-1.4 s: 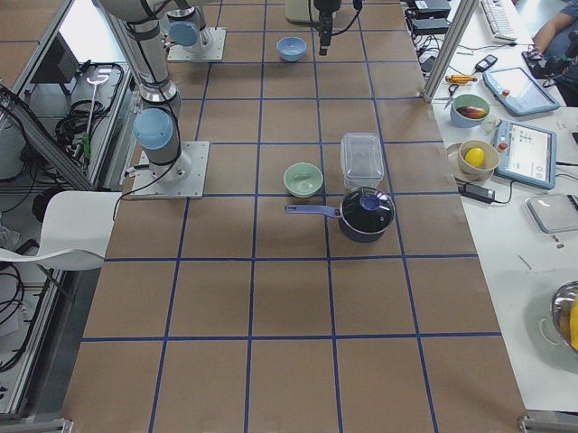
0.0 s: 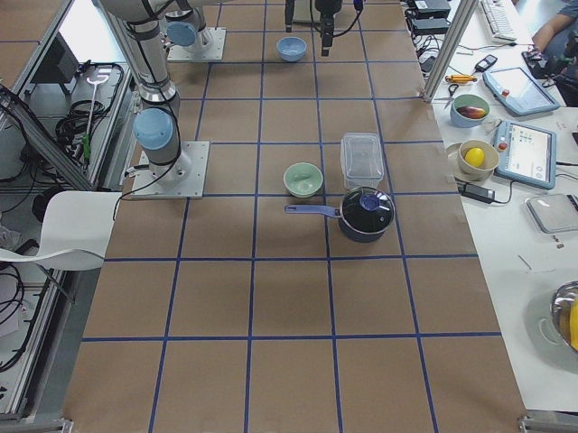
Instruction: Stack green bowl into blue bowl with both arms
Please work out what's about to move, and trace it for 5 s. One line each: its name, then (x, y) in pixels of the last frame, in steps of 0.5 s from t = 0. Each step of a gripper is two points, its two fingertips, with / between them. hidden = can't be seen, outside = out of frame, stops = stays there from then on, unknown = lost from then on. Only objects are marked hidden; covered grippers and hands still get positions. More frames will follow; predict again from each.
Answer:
blue bowl: (291, 49) (291, 49) (292, 50) (294, 52) hidden hidden hidden hidden hidden (324, 89) (324, 89)
green bowl: (303, 180) (303, 180) (303, 180) (303, 180) (303, 180) (303, 180) (304, 179) (305, 178) (306, 177) (309, 166) (319, 126)
left gripper: (288, 32)/(289, 29) (284, 54)/(285, 49) (287, 61)/(287, 57) (293, 61)/(293, 59) (306, 70)/(306, 67) (318, 79)/(318, 75) (328, 85)/(328, 81) outside outside outside outside
right gripper: (324, 56)/(326, 52) (325, 57)/(326, 53) (325, 57)/(326, 54) (325, 58)/(326, 54) (323, 102)/(323, 98) (322, 147)/(321, 141) (320, 180)/(319, 174) (319, 184)/(318, 179) (317, 187)/(317, 183) (317, 178)/(318, 175) (322, 138)/(323, 135)

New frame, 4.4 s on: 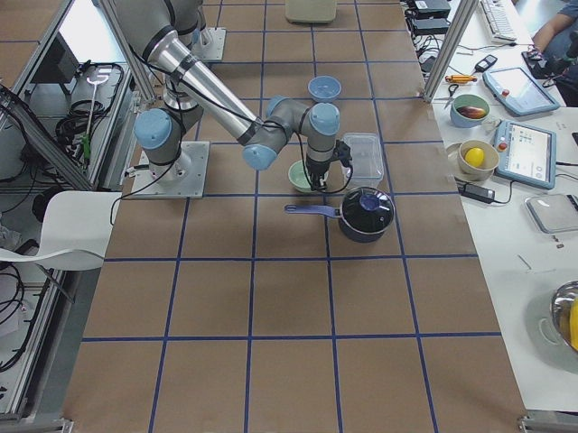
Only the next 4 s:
green bowl: (306, 177) (316, 137) (326, 97) (329, 80) (327, 84) (325, 88) stops
right gripper: (316, 189)/(316, 186) (321, 149)/(321, 146) (326, 109)/(326, 106) (327, 90)/(328, 88) (326, 92)/(327, 89) (326, 93)/(327, 89) (324, 87)/(326, 83) (323, 80)/(324, 75) (322, 71)/(322, 67)

